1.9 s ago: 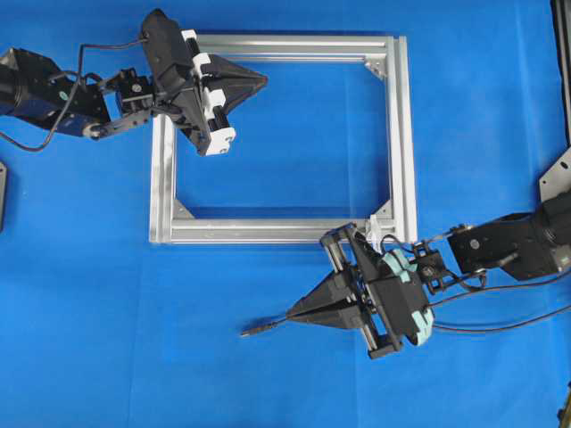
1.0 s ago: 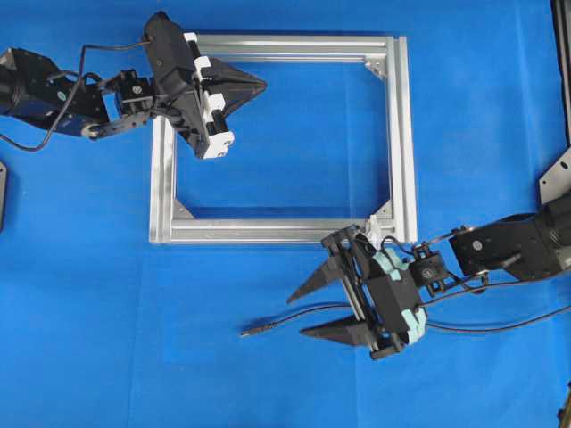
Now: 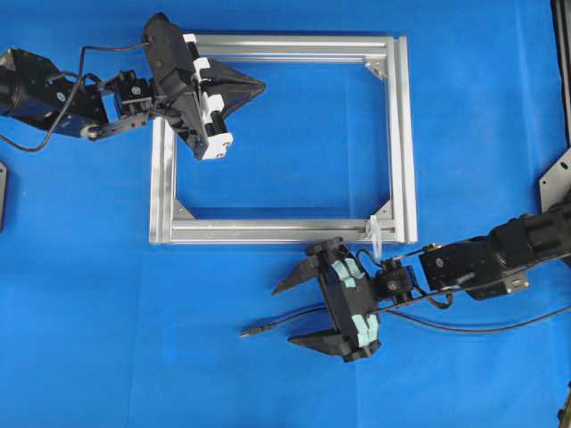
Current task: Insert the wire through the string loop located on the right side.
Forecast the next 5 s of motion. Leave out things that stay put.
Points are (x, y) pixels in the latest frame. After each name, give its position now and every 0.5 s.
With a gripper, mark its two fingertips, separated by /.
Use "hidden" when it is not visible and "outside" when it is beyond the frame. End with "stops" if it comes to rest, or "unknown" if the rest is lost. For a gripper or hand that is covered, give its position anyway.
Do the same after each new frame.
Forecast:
black wire with plug: (406, 319) (405, 318) (404, 315) (404, 313) (405, 312) (406, 311) (410, 308) (425, 298) (447, 284) (469, 269) (489, 253)
robot's right gripper: (289, 346)/(274, 293) (284, 330)/(278, 310) (281, 322)/(280, 320) (283, 321)/(283, 320) (287, 320)/(287, 318) (288, 320)/(287, 319) (288, 320)/(287, 319) (298, 318)/(298, 316) (374, 293)/(373, 292) (448, 266)/(447, 265) (453, 258)/(453, 257)

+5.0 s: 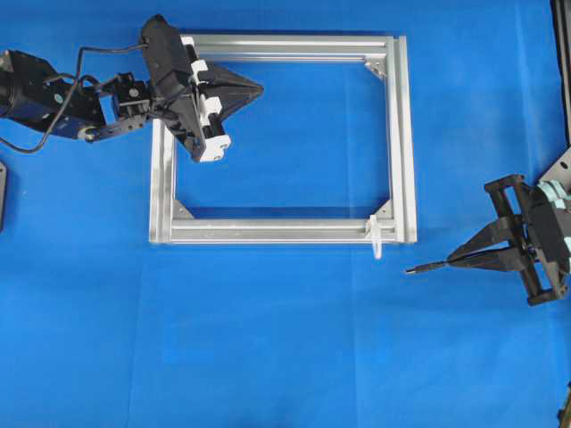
black wire with plug: (489, 255) (486, 235) (484, 219) (484, 219) (484, 219) (484, 219) (484, 219) (478, 222) (467, 227) (457, 228) (457, 228)
robot's left gripper: (259, 89)/(261, 93) (259, 89)/(261, 93) (260, 91)/(261, 95) (260, 92)/(261, 95) (260, 92)/(261, 95) (260, 92)/(261, 95) (260, 92)/(261, 95) (260, 92)/(261, 95) (260, 92)/(261, 96) (260, 94)/(262, 97) (264, 172)/(265, 176)
robot's right gripper: (455, 261)/(454, 260) (444, 225)/(443, 224) (444, 225)/(443, 224) (443, 225)/(443, 224) (443, 225)/(443, 224) (443, 225)/(443, 224) (443, 225)/(443, 224) (440, 226)/(440, 225) (398, 229)/(397, 228) (382, 231)/(382, 230) (382, 232)/(382, 230)

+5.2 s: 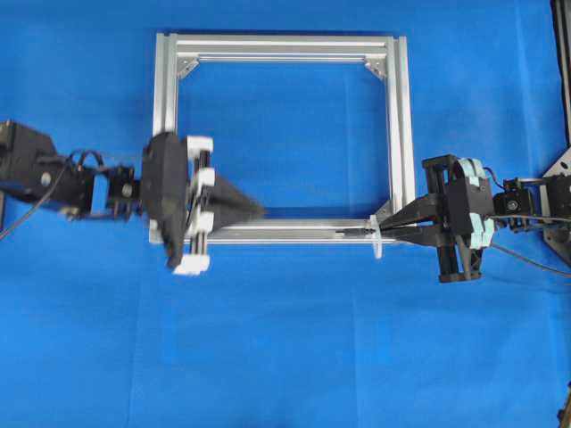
robot's left gripper: (262, 216)/(262, 220) (258, 248)/(257, 252) (327, 236)/(327, 240) (356, 236)/(356, 241) (358, 215)/(357, 262) (353, 210)/(353, 264) (356, 209)/(356, 262) (355, 210)/(356, 262) (355, 221)/(356, 254) (355, 233)/(355, 241) (355, 233)/(355, 242)
robot's right gripper: (382, 232)/(382, 230) (382, 232)/(382, 230) (382, 232)/(382, 230) (382, 232)/(382, 230) (382, 232)/(382, 230) (382, 232)/(382, 230) (382, 232)/(382, 230) (382, 232)/(382, 230) (382, 232)/(382, 230) (382, 233)/(382, 231) (386, 261)/(381, 204)

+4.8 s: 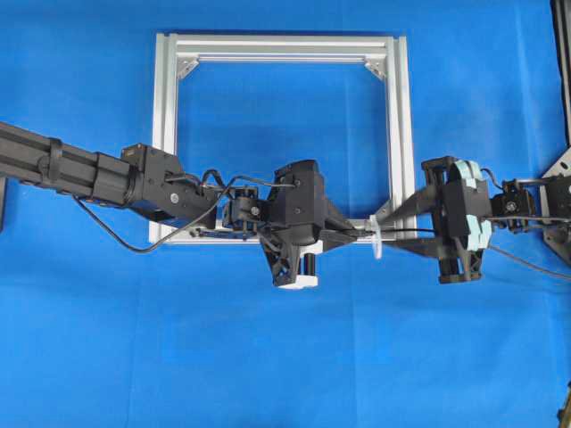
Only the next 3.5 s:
black wire with plug: (457, 235) (457, 235) (413, 239) (369, 244) (344, 244) (333, 243) (343, 235) (346, 233)
robot's left gripper: (356, 234)/(356, 242) (354, 233)/(354, 242) (292, 227)/(292, 236) (187, 221)/(186, 229) (118, 214)/(116, 223) (113, 214)/(111, 223) (115, 193)/(106, 245) (120, 191)/(110, 245)
robot's right gripper: (384, 244)/(382, 221) (386, 262)/(381, 204) (386, 262)/(381, 204) (387, 263)/(382, 205) (387, 262)/(382, 203) (384, 262)/(379, 202) (384, 261)/(379, 202) (384, 258)/(379, 197)

